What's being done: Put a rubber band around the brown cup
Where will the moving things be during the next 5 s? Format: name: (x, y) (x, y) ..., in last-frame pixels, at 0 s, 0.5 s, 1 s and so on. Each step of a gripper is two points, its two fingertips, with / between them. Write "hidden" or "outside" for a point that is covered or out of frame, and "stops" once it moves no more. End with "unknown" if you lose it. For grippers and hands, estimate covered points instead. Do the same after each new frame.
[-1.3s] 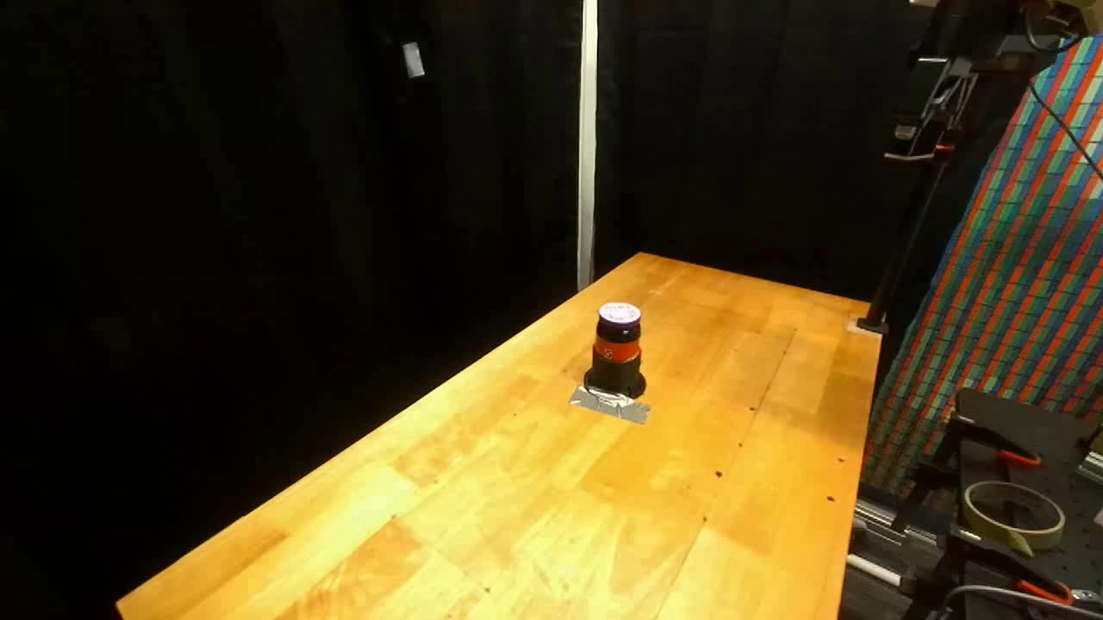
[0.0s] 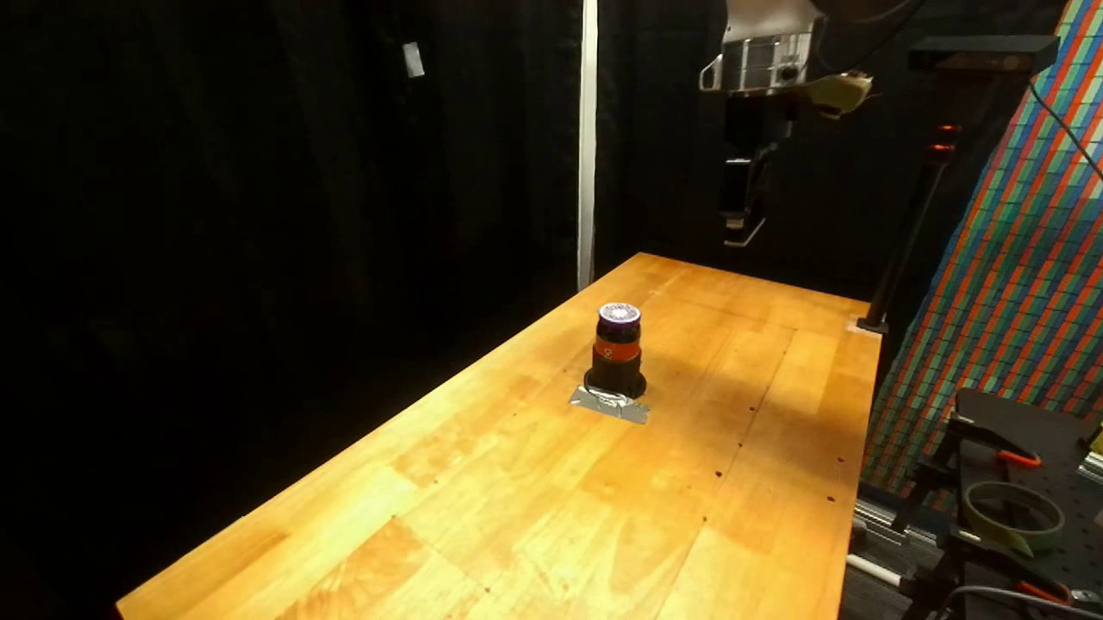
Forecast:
rubber band: (745, 234) (698, 258) (651, 281) (613, 301) (609, 311) (610, 315) (607, 316) (606, 317) (620, 321) (630, 331) (630, 334)
gripper: (754, 223)/(737, 243) (675, 262)/(654, 285) (637, 277)/(613, 299) (627, 289)/(602, 310) (622, 300)/(595, 319) (624, 307)/(597, 326) (621, 307)/(594, 326) (618, 307)/(591, 326) (639, 317)/(612, 336) (667, 331)/(643, 352) (663, 341)/(651, 352)

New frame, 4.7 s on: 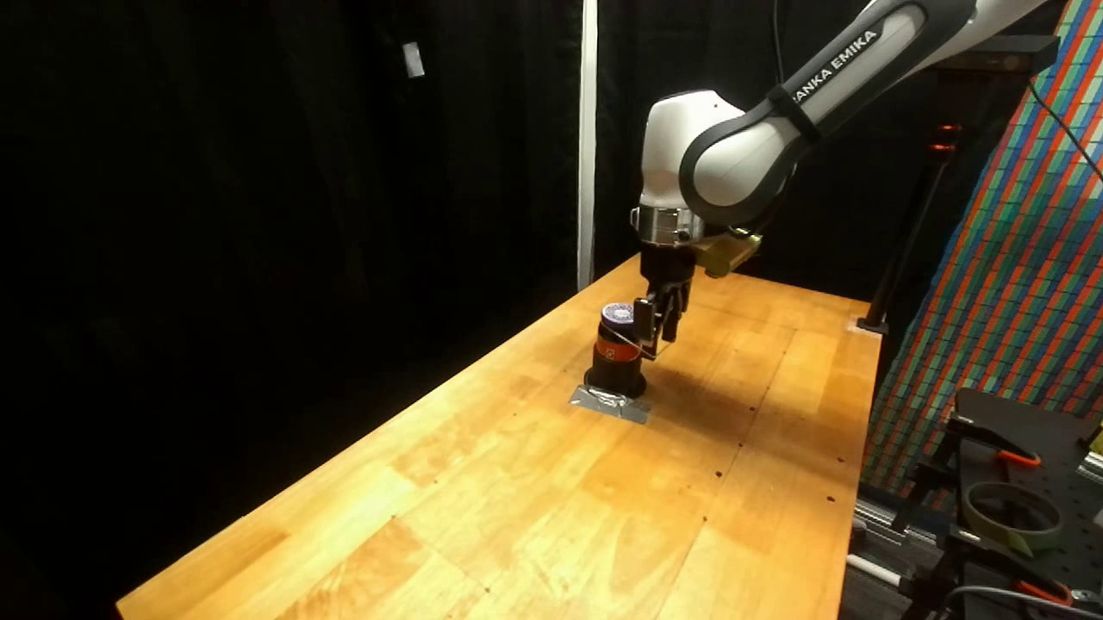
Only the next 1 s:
gripper: (669, 340)/(649, 358) (661, 334)/(655, 338) (659, 316)/(659, 316)

